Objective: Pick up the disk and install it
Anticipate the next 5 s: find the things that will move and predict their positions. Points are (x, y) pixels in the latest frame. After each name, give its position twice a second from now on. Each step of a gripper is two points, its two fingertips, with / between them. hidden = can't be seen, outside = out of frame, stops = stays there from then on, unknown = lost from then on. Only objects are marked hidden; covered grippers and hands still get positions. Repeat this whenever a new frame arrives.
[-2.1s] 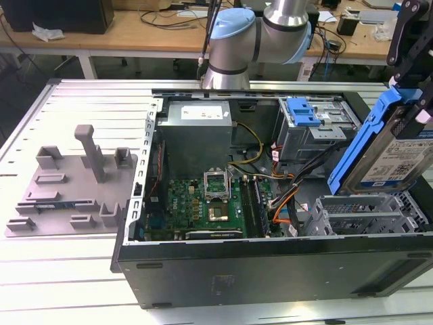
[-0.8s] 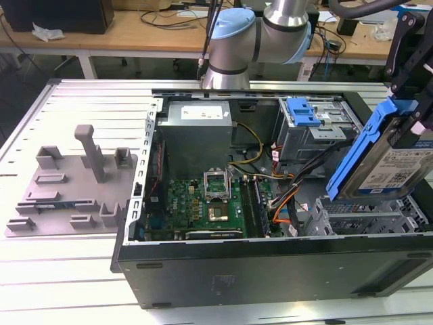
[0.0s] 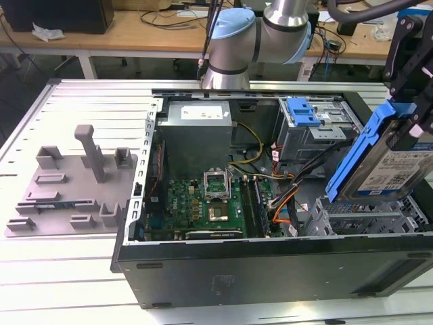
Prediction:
hard disk in blue caddy: (393, 155) (392, 156) (391, 158) (391, 159) (390, 160) (390, 161) (389, 162) (389, 163) (388, 164) stops
gripper: (386, 122)/(398, 139) (386, 123)/(398, 140) (385, 125)/(397, 141) (384, 126)/(396, 143) (384, 127)/(396, 144) (383, 128)/(395, 145) (383, 129)/(394, 146) (382, 130)/(394, 147) (382, 131)/(393, 148) stops

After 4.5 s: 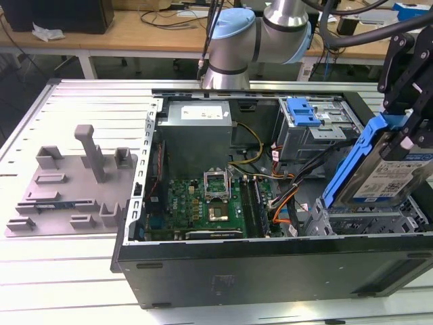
hard disk in blue caddy: (387, 165) (386, 166) (385, 168) (384, 169) (383, 171) (382, 173) (380, 175) (378, 178) (377, 181) (375, 184) (367, 194)
gripper: (381, 132)/(392, 149) (380, 134)/(391, 150) (379, 136)/(390, 152) (378, 137)/(389, 154) (377, 139)/(388, 156) (376, 141)/(386, 158) (374, 144)/(384, 160) (372, 147)/(382, 164) (370, 151)/(380, 167) (369, 153)/(378, 169) (367, 156)/(376, 172)

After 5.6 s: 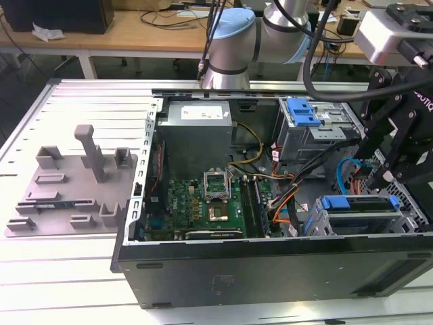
gripper: (364, 153)/(378, 178) (364, 153)/(378, 178) (364, 153)/(378, 178) (364, 152)/(377, 177) (360, 148)/(374, 171) (355, 141)/(369, 160) (356, 142)/(371, 159) (362, 145)/(379, 161) (373, 148)/(393, 162) (378, 145)/(399, 157) (387, 141)/(409, 152)

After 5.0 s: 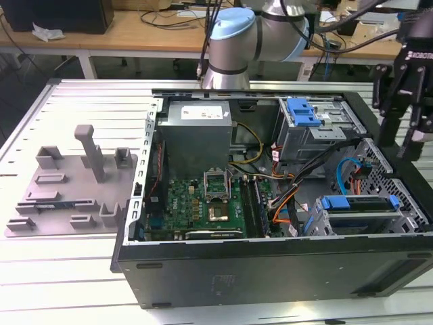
gripper: (387, 141)/(409, 152) (404, 141)/(427, 152) (400, 136)/(422, 145) (393, 128)/(414, 135) (389, 126)/(409, 133) (385, 127)/(403, 134) (383, 127)/(399, 134) (389, 128)/(405, 135) (385, 131)/(398, 138) (377, 137)/(388, 144) (375, 141)/(385, 148)

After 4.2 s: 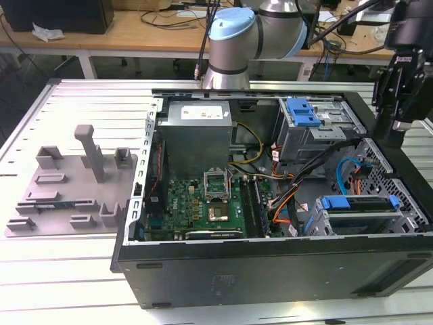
gripper: (382, 134)/(393, 141) (376, 138)/(387, 146) (374, 143)/(383, 149) (373, 146)/(381, 152) (371, 149)/(379, 155) (370, 151)/(378, 157) (371, 155)/(375, 158) stops

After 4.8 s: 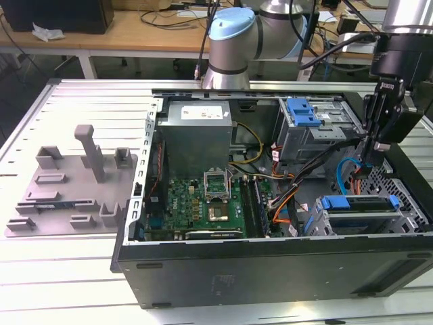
gripper: (372, 156)/(376, 160) (372, 156)/(376, 160) (373, 157)/(375, 159) (373, 157)/(375, 159) (374, 156)/(376, 158) (377, 159)/(378, 161) (379, 162)/(381, 164) (381, 165)/(383, 167) (381, 168)/(383, 170) (379, 170)/(381, 172) (378, 171)/(380, 173)

